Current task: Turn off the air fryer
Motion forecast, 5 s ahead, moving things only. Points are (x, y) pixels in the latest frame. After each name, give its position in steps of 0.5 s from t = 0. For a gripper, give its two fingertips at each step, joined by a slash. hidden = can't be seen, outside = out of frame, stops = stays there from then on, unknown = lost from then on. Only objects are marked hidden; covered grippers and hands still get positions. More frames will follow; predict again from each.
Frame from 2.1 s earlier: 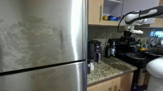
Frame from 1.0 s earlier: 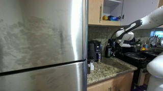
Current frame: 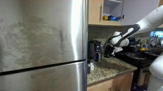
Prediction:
gripper: (109, 55)/(105, 57) (104, 53)/(101, 55) (103, 52)/(100, 54) (101, 50)/(98, 52) (102, 49)/(99, 51) (102, 49)/(99, 51) (100, 48)/(97, 49) (101, 48)/(98, 50) (101, 48)/(98, 50) (101, 51)/(98, 52) (100, 52)/(97, 53)

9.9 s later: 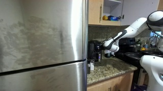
gripper: (98, 51)/(94, 52) (98, 51)/(94, 52) (97, 52)/(94, 53) (97, 52)/(94, 53) (94, 48)/(91, 49) (95, 49)/(91, 50) (95, 50)/(92, 50) (97, 51)/(94, 51) (98, 50)/(94, 50) (97, 51)/(93, 51) (96, 52)/(93, 52)

